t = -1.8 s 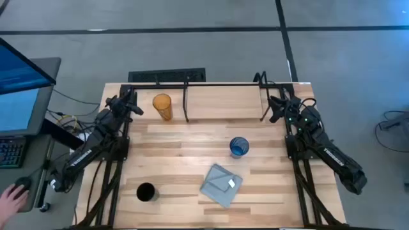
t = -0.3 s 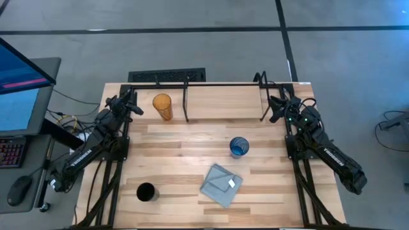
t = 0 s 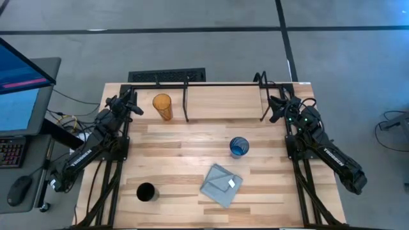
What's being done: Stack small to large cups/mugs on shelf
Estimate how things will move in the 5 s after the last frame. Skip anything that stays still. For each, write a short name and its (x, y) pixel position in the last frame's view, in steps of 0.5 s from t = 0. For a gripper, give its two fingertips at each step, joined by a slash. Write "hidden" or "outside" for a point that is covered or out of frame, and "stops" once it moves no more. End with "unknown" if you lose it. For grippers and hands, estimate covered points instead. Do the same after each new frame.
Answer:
amber plastic cup: (163, 107) (163, 107) (163, 107) (163, 107) (163, 107) (163, 107) (163, 107) (163, 107) (163, 107) (162, 107) (163, 90)
robot's left gripper: (133, 91)/(137, 92) (133, 91)/(137, 92) (133, 91)/(137, 92) (133, 91)/(137, 92) (133, 91)/(137, 92) (140, 93)/(144, 95) (145, 88)/(149, 91) (154, 88)/(158, 91) (156, 95)/(160, 98) (158, 101)/(158, 102) (157, 84)/(157, 84)

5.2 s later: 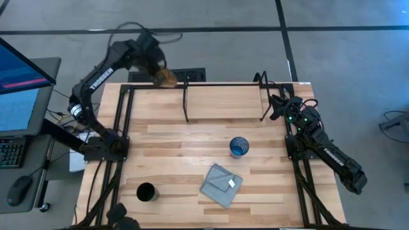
amber plastic cup: (164, 77) (182, 81) (199, 84) (199, 95) (199, 95) stops
robot's left gripper: (159, 70)/(159, 70) (173, 57)/(173, 57) (195, 77)/(195, 77) (197, 88)/(197, 88) (197, 87)/(197, 87) (196, 86)/(197, 87) (197, 86)/(198, 89) (194, 79)/(197, 83) (199, 78)/(202, 83) (197, 67)/(200, 71) (183, 37)/(187, 43)

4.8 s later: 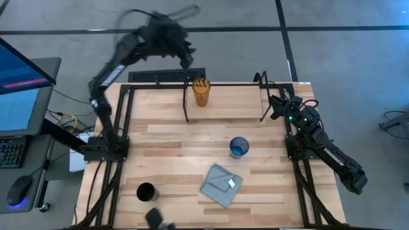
robot's left gripper: (191, 45)/(195, 50) (173, 41)/(177, 47) (159, 76)/(162, 82) (164, 117)/(165, 121) (163, 138)/(162, 141) (154, 154)/(153, 158) (144, 167)/(144, 170) (141, 174)/(141, 175) (139, 172)/(139, 172) (137, 171)/(137, 172) (133, 171)/(134, 179)

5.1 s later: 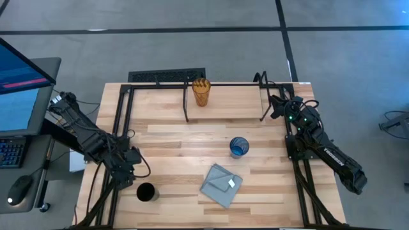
black cup: (148, 192) (148, 192) (148, 192) (148, 192) (148, 192) (148, 190) (158, 171) (181, 126) (208, 95) (222, 89) (221, 96)
robot's left gripper: (134, 170)/(135, 179) (141, 172)/(142, 182) (144, 176)/(145, 185) (146, 178)/(147, 188) (145, 177)/(147, 186) (147, 179)/(147, 182) (154, 165)/(154, 166) (174, 116)/(174, 116) (203, 81)/(203, 81) (216, 80)/(216, 80) (218, 88)/(218, 88)

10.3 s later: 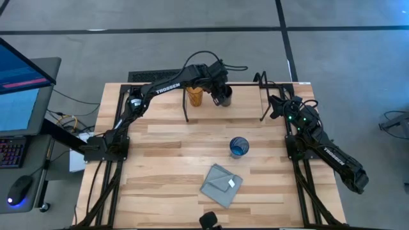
robot's left gripper: (218, 88)/(221, 92) (220, 85)/(223, 89) (220, 84)/(222, 88) (218, 73)/(221, 77) (222, 59)/(225, 64) (207, 51)/(208, 58) (176, 56)/(179, 62) (159, 80)/(162, 85) (152, 90)/(155, 94) stops
robot's right gripper: (269, 97)/(271, 97) (269, 97)/(271, 97) (269, 97)/(271, 97) (268, 98)/(270, 97) (273, 92)/(275, 90) (271, 89)/(273, 86) (267, 83)/(269, 80) (257, 78)/(259, 76) (242, 79)/(244, 78) (236, 87)/(238, 86) (239, 88)/(241, 87)

